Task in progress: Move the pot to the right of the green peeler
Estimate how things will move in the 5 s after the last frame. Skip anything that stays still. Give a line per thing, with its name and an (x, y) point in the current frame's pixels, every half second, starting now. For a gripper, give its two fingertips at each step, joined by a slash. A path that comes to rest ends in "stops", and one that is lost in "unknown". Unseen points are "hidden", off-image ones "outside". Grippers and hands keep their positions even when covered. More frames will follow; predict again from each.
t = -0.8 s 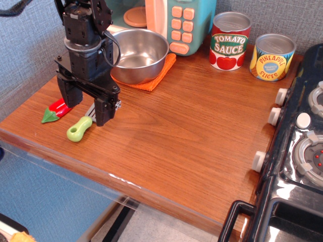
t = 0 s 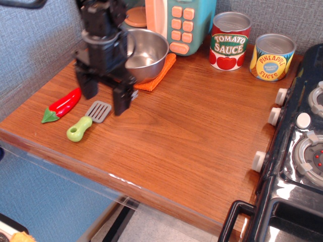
silver metal pot: (137, 56) (133, 56) (134, 56) (132, 57) (125, 46) (137, 62) (161, 101) (170, 136) (167, 144) stops
black robot gripper: (90, 98)/(120, 114) (129, 53)/(159, 64) (146, 62)/(169, 73) (153, 69)/(166, 78) (151, 56)/(157, 61) (163, 78)/(166, 84) (181, 127)/(183, 135) (180, 167)/(182, 177) (172, 172)/(177, 190) (150, 148)/(163, 170) (121, 110)/(144, 133)

